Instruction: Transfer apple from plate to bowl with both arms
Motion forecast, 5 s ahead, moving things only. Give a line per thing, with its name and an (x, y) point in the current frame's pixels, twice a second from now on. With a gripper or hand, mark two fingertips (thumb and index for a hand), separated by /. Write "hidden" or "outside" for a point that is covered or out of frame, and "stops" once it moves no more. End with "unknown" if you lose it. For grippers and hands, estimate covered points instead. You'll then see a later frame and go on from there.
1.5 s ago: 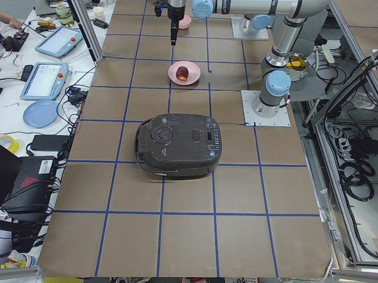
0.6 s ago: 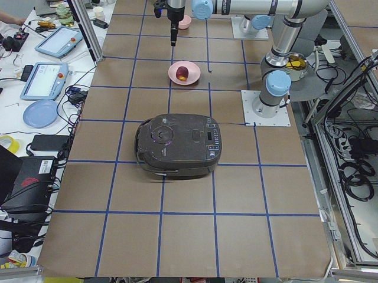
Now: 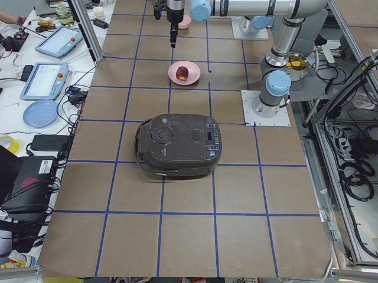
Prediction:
robot's left gripper: (173, 49)/(174, 38) (174, 53)/(175, 42) (174, 52)/(176, 42) (178, 61)/(180, 51) (178, 73)/(179, 63) (179, 80)/(180, 69) (179, 81)/(181, 71) (180, 81)/(181, 71) (181, 81)/(183, 72) (181, 80)/(182, 72) (180, 78)/(182, 70)
robot's right gripper: outside outside outside outside (179, 10)/(179, 2) (182, 17)/(183, 10) (183, 21)/(183, 16) (183, 21)/(183, 20) (183, 20)/(183, 19) (180, 24)/(180, 24) (181, 34)/(181, 34)

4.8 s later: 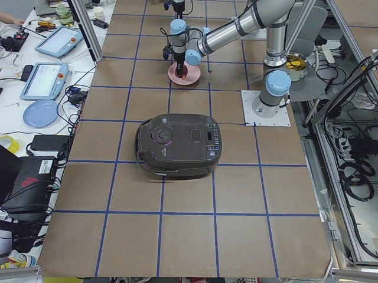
red apple: (181, 71) (181, 70) (181, 69) (181, 69) (181, 69) (181, 68) (180, 65) (179, 62) (180, 60) (181, 58) (179, 56)
robot's left gripper: (181, 78)/(182, 71) (180, 77)/(181, 69) (180, 76)/(181, 68) (180, 76)/(181, 68) (180, 76)/(181, 68) (180, 75)/(181, 68) (179, 74)/(181, 66) (178, 69)/(179, 61) (179, 68)/(180, 60) (180, 65)/(181, 57) (178, 63)/(179, 55)
robot's right gripper: (180, 31)/(180, 31) (183, 38)/(183, 38) (186, 40)/(186, 40) (184, 40)/(185, 36) (177, 22)/(178, 15) outside outside stops

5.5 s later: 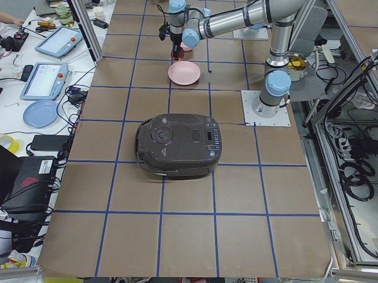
red apple: (177, 54) (177, 53) (177, 53) (177, 53) (177, 53) (177, 52) (177, 50) (177, 48) (178, 43) (178, 38) (179, 31)
robot's left gripper: (176, 61)/(178, 53) (176, 61)/(177, 53) (176, 61)/(177, 53) (175, 60)/(177, 52) (176, 60)/(177, 52) (176, 60)/(177, 52) (177, 59)/(178, 51) (178, 56)/(178, 48) (178, 52)/(178, 44) (178, 47)/(177, 38) (180, 37)/(179, 28)

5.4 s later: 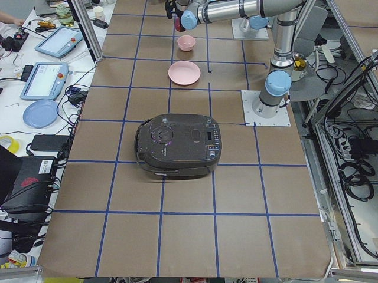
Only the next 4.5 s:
red apple: (180, 24) (182, 30) (184, 36) (185, 40) (185, 39) (185, 40) stops
human hand: (22, 23)/(25, 21) (20, 26)/(23, 25) (18, 28)/(21, 28) stops
robot's left gripper: (181, 33)/(180, 23) (184, 38)/(182, 29) (185, 44)/(183, 36) (186, 46)/(184, 37) (184, 44)/(183, 33) (178, 50)/(180, 39) (174, 54)/(177, 43) stops

